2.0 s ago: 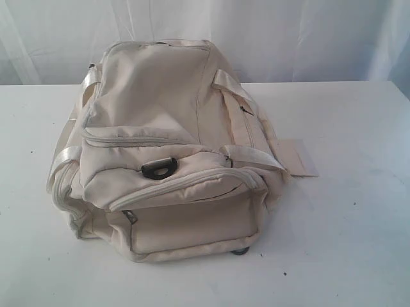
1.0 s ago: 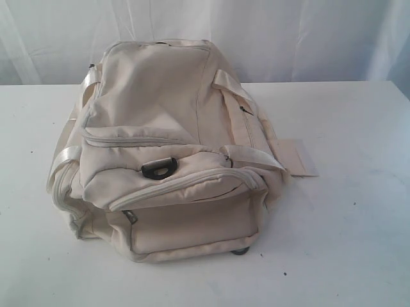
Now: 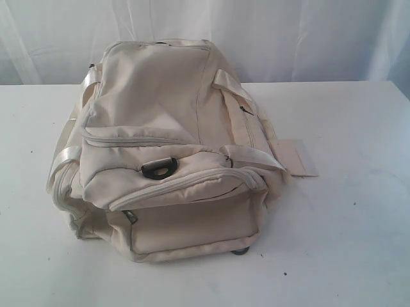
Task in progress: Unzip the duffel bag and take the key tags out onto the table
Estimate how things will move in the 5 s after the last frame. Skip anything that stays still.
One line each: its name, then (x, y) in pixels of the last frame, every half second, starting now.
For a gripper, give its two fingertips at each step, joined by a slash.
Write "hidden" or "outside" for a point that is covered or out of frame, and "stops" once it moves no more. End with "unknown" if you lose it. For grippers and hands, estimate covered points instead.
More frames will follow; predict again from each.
cream duffel bag: (168, 153) (168, 153) (168, 156) (169, 168) (173, 189) stops
robot's left gripper: outside outside outside (4, 237)/(6, 239) (8, 231)/(10, 233) (29, 225)/(31, 227) (55, 191)/(56, 194) (111, 170)/(111, 172) (185, 153)/(186, 156) (230, 159)/(236, 204) (252, 162)/(262, 210)
robot's right gripper: outside (285, 168)/(295, 162) (217, 202)/(229, 163) (220, 241)/(222, 236) (227, 301)/(228, 295) (283, 224)/(292, 180) (264, 220)/(267, 205) (288, 165)/(288, 165) (297, 165)/(297, 164) (290, 172)/(290, 172) (295, 167)/(295, 167)

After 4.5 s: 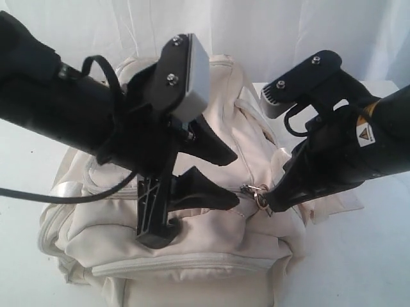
robot's left gripper: (230, 159)/(236, 204) (252, 162)/(262, 210) (254, 164)/(262, 207) (263, 159)/(270, 194) (267, 159)/(275, 197) (270, 157)/(274, 174) (269, 151)/(273, 168) (242, 154)/(247, 169) (236, 141)/(239, 151) (210, 157)/(212, 167) (177, 164)/(178, 174)
robot's right gripper: (290, 172)/(290, 172) (295, 167)/(295, 167) (305, 160)/(306, 160) (307, 158)/(307, 158) (307, 158)/(307, 158) (306, 156)/(307, 156) (305, 155)/(306, 154) (305, 154)/(305, 154) (306, 154)/(307, 154) (307, 155)/(307, 155) (310, 156)/(310, 155)

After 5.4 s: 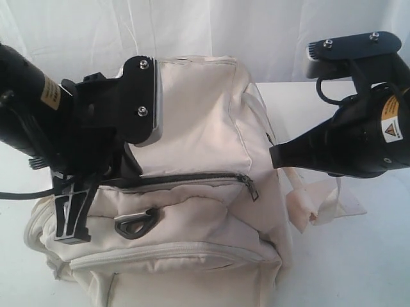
cream duffel bag: (167, 190) (167, 190) (168, 190) (169, 190) (174, 190) (185, 189) (194, 189) (196, 191) stops
robot's left gripper: (137, 171)/(137, 181) (100, 175)/(100, 185) (93, 170)/(94, 179) (105, 169)/(105, 178) (106, 169)/(106, 179) (119, 166)/(120, 175) (126, 164)/(127, 172) (138, 166)/(139, 174) (137, 169)/(138, 177) (134, 164)/(135, 173) (134, 167)/(135, 176)
robot's right gripper: (312, 155)/(312, 155) (318, 155)/(318, 155) (321, 157)/(324, 157) (167, 239)/(188, 171) (181, 295)/(182, 240) (265, 242)/(265, 236) (298, 218)/(299, 213) (282, 270)/(301, 208) (185, 206)/(196, 140) (182, 195)/(184, 180) (195, 202)/(195, 199)

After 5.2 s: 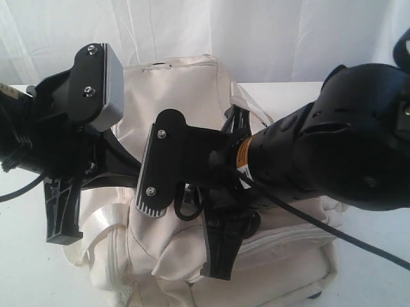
robot's left gripper: (135, 168)/(137, 176) (136, 166)/(137, 175) (139, 166)/(141, 174) (143, 164)/(146, 172) (146, 163)/(149, 171) (125, 158)/(126, 167) (131, 160)/(133, 168) (128, 162)/(131, 180) (105, 180)/(109, 224) (120, 183)/(130, 223) (125, 182)/(137, 222)
robot's right gripper: (200, 201)/(201, 198) (209, 202)/(210, 199) (221, 198)/(222, 195) (243, 189)/(244, 187) (248, 187)/(249, 184) (233, 208)/(252, 161) (168, 208)/(190, 153) (167, 214)/(170, 206) (185, 234)/(186, 231) (180, 219)/(181, 216) (178, 217)/(180, 214)

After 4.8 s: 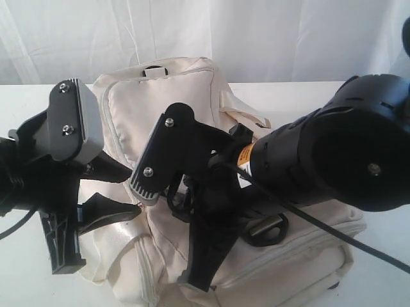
cream duffel bag: (205, 194) (205, 194) (205, 194) (205, 194) (208, 194) (224, 197) (235, 194) (240, 191) stops
robot's left gripper: (127, 174)/(139, 213) (124, 184)/(137, 223) (130, 181)/(144, 208) (142, 190)/(147, 201) (114, 177)/(116, 181) (104, 163)/(106, 167) (103, 159)/(105, 162) (100, 155)/(102, 159) (102, 155)/(104, 159) stops
robot's right gripper: (179, 218)/(180, 215) (178, 216)/(179, 213) (178, 216)/(179, 213) (178, 216)/(179, 213) (195, 238)/(196, 234) (294, 213)/(295, 211) (338, 176)/(339, 173) (323, 168)/(347, 141) (195, 159)/(219, 114) (152, 191)/(165, 153) (158, 171)/(161, 160)

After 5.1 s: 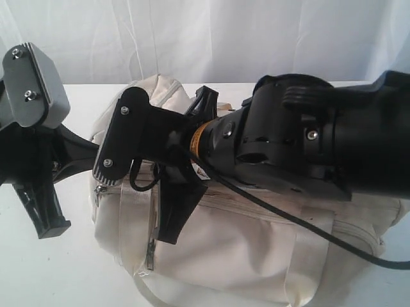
cream duffel bag: (241, 192) (242, 197) (243, 205) (242, 207) (238, 205) (228, 197) (228, 197) (228, 198) (228, 201) stops
robot's left gripper: (103, 154)/(105, 157) (108, 146)/(110, 149) (129, 124)/(131, 127) (154, 86)/(156, 88) (125, 17)/(164, 52) (58, 14)/(103, 33) (37, 12)/(99, 35) (85, 23)/(108, 30) (115, 42)/(127, 44) (130, 73)/(140, 75) (121, 56)/(129, 56)
robot's right gripper: (157, 169)/(159, 165) (155, 196)/(156, 191) (164, 229)/(165, 224) (177, 241)/(179, 236) (174, 246)/(176, 241) (148, 253)/(170, 207) (145, 253)/(169, 208) (146, 253)/(170, 208) (148, 257)/(172, 212) (151, 259)/(175, 214) (151, 259)/(175, 214)

